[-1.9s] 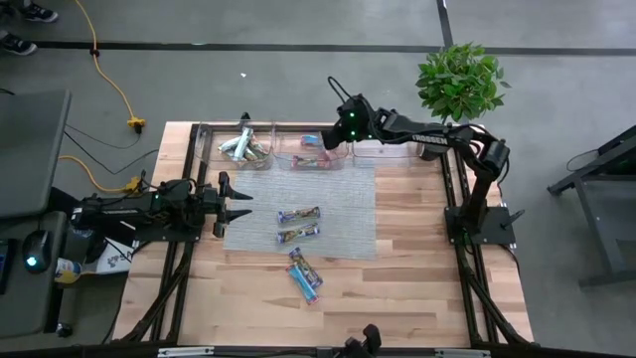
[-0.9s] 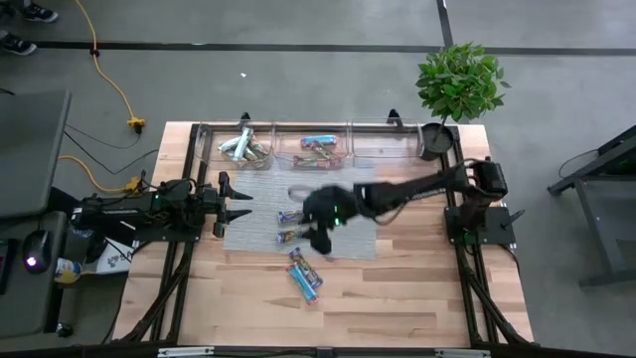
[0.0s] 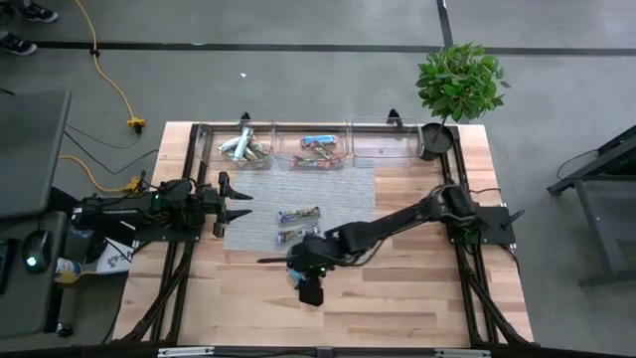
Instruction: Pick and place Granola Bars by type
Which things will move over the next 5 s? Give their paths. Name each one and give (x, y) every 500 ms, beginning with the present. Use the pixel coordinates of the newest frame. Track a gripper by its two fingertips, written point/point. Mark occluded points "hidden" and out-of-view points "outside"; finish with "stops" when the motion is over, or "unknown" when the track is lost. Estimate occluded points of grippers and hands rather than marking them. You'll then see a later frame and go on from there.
light blue granola bar: (302, 283) (302, 283) (302, 283) (302, 284) (299, 287) (299, 289) (301, 258) (305, 206) (309, 153) (314, 149) (312, 148)
robot's right gripper: (295, 288)/(297, 272) (304, 283)/(309, 269) (298, 285)/(304, 273) (297, 286)/(304, 275) (293, 289)/(300, 278) (295, 287)/(300, 280) (286, 287)/(287, 286) (270, 233)/(271, 232) (296, 150)/(296, 150) (309, 130)/(312, 127) (285, 154)/(289, 147)

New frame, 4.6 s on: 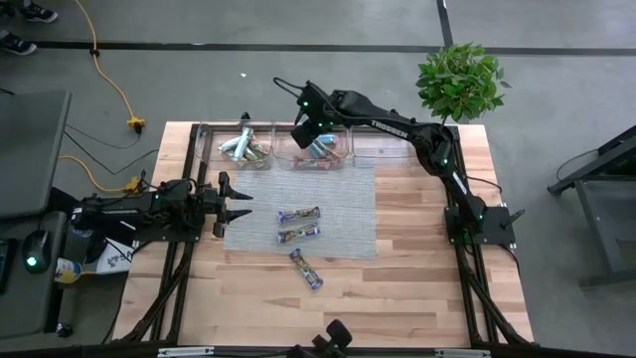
dark blue granola bar: (299, 214) (299, 214) (299, 214) (299, 214) (299, 214) (299, 214) (300, 214) (300, 215) (301, 211) (306, 190) (317, 166)
robot's right gripper: (308, 130)/(313, 127) (282, 168)/(285, 160) (288, 207)/(288, 192) (293, 218)/(293, 204) (293, 221)/(293, 207) (292, 221)/(292, 207) (295, 223)/(295, 210) (293, 224)/(295, 212) (293, 219)/(294, 212) (289, 207)/(290, 203) (308, 160)/(311, 156)

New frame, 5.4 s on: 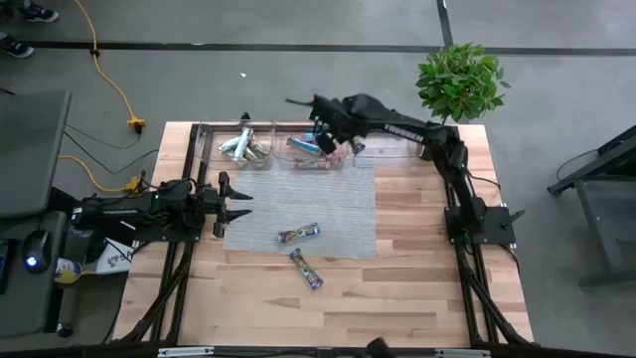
dark blue granola bar: (346, 139) (365, 140) (366, 144) (367, 146) stops
robot's right gripper: (343, 132)/(347, 129) (361, 135)/(365, 133) (364, 145)/(368, 143) (356, 141)/(364, 134) (314, 160)/(321, 152) (297, 216)/(296, 202) (298, 237)/(296, 220) (300, 238)/(299, 222) stops

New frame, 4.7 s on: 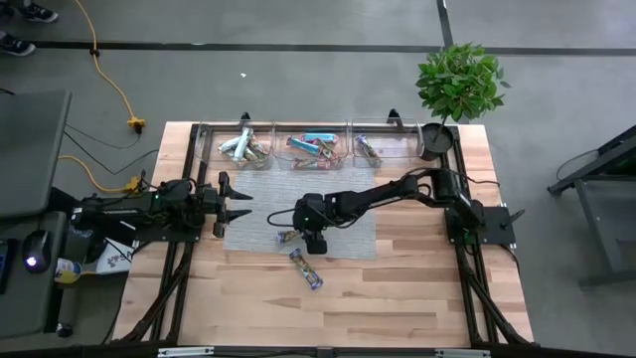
dark blue granola bar: (298, 233) hidden hidden hidden hidden hidden (370, 150) stops
robot's right gripper: (302, 238)/(301, 223) (301, 237)/(301, 226) (296, 235)/(297, 229) (303, 184)/(306, 178) (363, 140)/(369, 137) (369, 136)/(376, 134) (327, 151)/(335, 144) (297, 229)/(303, 217) (302, 276)/(310, 262) (300, 270)/(308, 257) (297, 274)/(306, 263)

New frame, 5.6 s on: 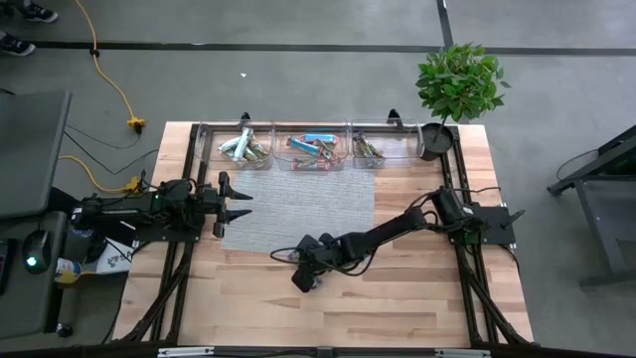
dark blue granola bar: (306, 270) (303, 245) hidden hidden (375, 141) stops
robot's right gripper: (300, 271)/(304, 267) (291, 252)/(292, 250) (313, 177)/(314, 176) (359, 134)/(361, 134) (374, 128)/(377, 127) (356, 140)/(361, 137) (345, 147)/(345, 147) (376, 185)/(376, 185) (391, 200)/(391, 200) (395, 196)/(395, 196) (402, 199)/(402, 199)

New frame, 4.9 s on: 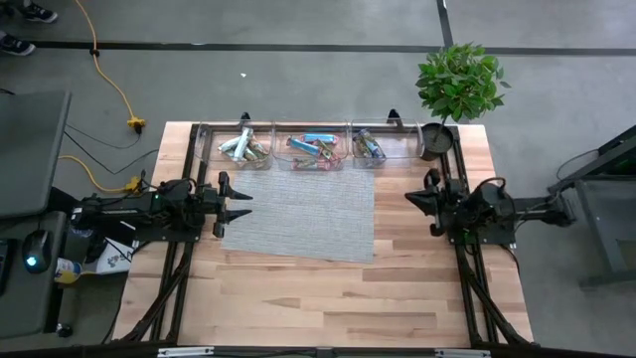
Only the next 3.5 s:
robot's right gripper: (405, 196)/(405, 196) (398, 212)/(398, 212) stops

